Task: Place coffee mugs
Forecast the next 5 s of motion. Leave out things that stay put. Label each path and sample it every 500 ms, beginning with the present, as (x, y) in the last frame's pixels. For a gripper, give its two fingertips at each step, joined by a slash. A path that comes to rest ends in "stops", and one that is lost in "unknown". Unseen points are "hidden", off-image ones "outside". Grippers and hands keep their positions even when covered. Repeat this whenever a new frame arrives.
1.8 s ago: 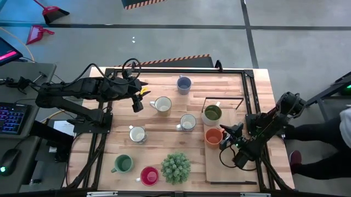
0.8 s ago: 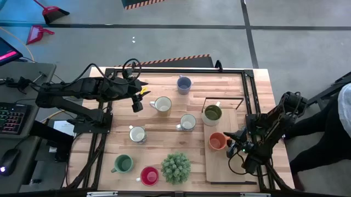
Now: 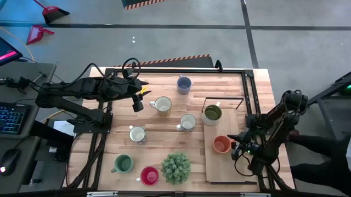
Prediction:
orange mug: (222, 144) (221, 143) (220, 142) (219, 142) (219, 142) (218, 142) (218, 142) (217, 141) (216, 139) (215, 135) (214, 132)
robot's right gripper: (225, 139)/(227, 136) (224, 136)/(226, 133) (223, 137)/(226, 134) (226, 141)/(228, 137) (226, 146)/(228, 143) (225, 149)/(226, 147) (225, 152)/(226, 149) (220, 154)/(221, 152) (217, 151)/(217, 148) (215, 146)/(216, 144) (216, 147)/(217, 145)

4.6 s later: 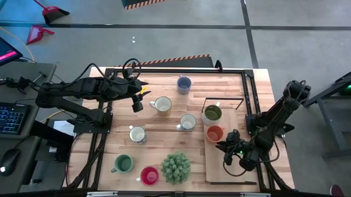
robot's left gripper: (149, 83)/(151, 90) (148, 84)/(150, 90) (147, 85)/(149, 92) (146, 85)/(148, 91) (145, 82)/(148, 88) (145, 83)/(147, 89) (146, 89)/(147, 95) (158, 83)/(159, 90) (153, 72)/(156, 78) (148, 89)/(150, 94) (151, 98)/(151, 103)
robot's right gripper: (215, 146)/(216, 143) (217, 150)/(218, 147) (228, 143)/(230, 141) (232, 129)/(235, 128) (232, 117)/(234, 117) (235, 104)/(236, 104) (244, 92)/(245, 90) (244, 92)/(245, 90) (243, 94)/(244, 91) (243, 94)/(244, 91) (243, 98)/(244, 95)

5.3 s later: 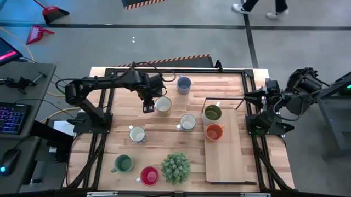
beige mug with white handle: (162, 106) (165, 107) (165, 107) (165, 107) (166, 104) (168, 103) (170, 102) (176, 114) (183, 129) (188, 138) (190, 142)
robot's left gripper: (151, 99)/(152, 104) (154, 101)/(154, 106) (154, 103)/(155, 107) (155, 102)/(155, 106) (156, 103)/(156, 104) (158, 102)/(158, 103) (159, 100)/(159, 102) (167, 108)/(167, 110) (172, 128)/(172, 130) (177, 137)/(177, 139) (179, 140)/(178, 141)
robot's right gripper: (243, 99)/(243, 96) (242, 102)/(242, 99) (242, 102)/(242, 99) (242, 102)/(242, 100) (242, 104)/(242, 101) (242, 103)/(242, 100) (242, 103)/(242, 100) (242, 103)/(242, 100) (241, 103)/(241, 100) (237, 108)/(238, 105) (235, 110)/(236, 107)

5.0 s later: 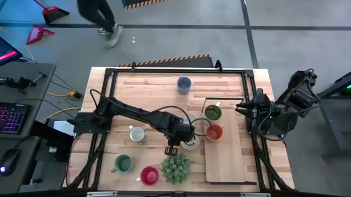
robot's left gripper: (179, 140)/(178, 141) (181, 142)/(181, 143) (181, 143)/(181, 144) (181, 143)/(181, 144) (181, 142)/(181, 145) (179, 139)/(179, 146) (171, 136)/(171, 143) (156, 120)/(157, 128) (132, 119)/(135, 126) (134, 124)/(135, 131) (135, 124)/(137, 131)
robot's right gripper: (235, 110)/(236, 107) (235, 110)/(235, 107) (234, 111)/(235, 108) (235, 113)/(235, 110) (235, 114)/(235, 111) (235, 116)/(235, 113) (235, 116)/(235, 113) (235, 117)/(235, 114) (235, 116)/(235, 113) (232, 116)/(232, 112) (229, 120)/(229, 117)

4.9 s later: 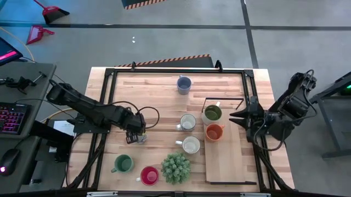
gray patterned mug: (138, 135) (138, 135) (144, 133) (157, 128) (171, 122) (186, 131) (174, 136) (163, 137) (159, 139) (161, 143) (160, 143)
robot's left gripper: (133, 124)/(135, 131) (139, 123)/(140, 129) (139, 126)/(139, 129) (146, 124)/(146, 124) (169, 114)/(169, 114) (191, 125)/(191, 125) (174, 127)/(174, 127) (166, 130)/(166, 130) (162, 132)/(162, 132) (164, 136)/(164, 136) (163, 137)/(163, 138)
robot's right gripper: (229, 119)/(230, 116) (228, 120)/(229, 117) (228, 120)/(229, 117) (229, 121)/(229, 118) (232, 119)/(232, 115) (235, 118)/(235, 114) (235, 120)/(235, 117) (230, 129)/(230, 126) (228, 131)/(229, 127) stops

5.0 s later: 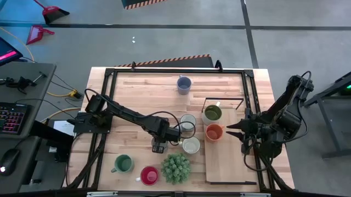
robot's left gripper: (163, 137)/(163, 138) (164, 135)/(163, 137) (159, 131)/(159, 137) (160, 128)/(160, 136) (153, 123)/(153, 131) (144, 107)/(146, 115) (145, 103)/(146, 111) (145, 104)/(146, 112) stops
robot's right gripper: (226, 132)/(227, 128) (226, 132)/(227, 129) (226, 132)/(227, 128) (224, 129)/(225, 126) (206, 138)/(206, 134) (193, 145)/(192, 141) (189, 143)/(189, 139) (188, 139)/(187, 135) (187, 140)/(187, 136) (187, 142)/(186, 138) (186, 139)/(186, 139)

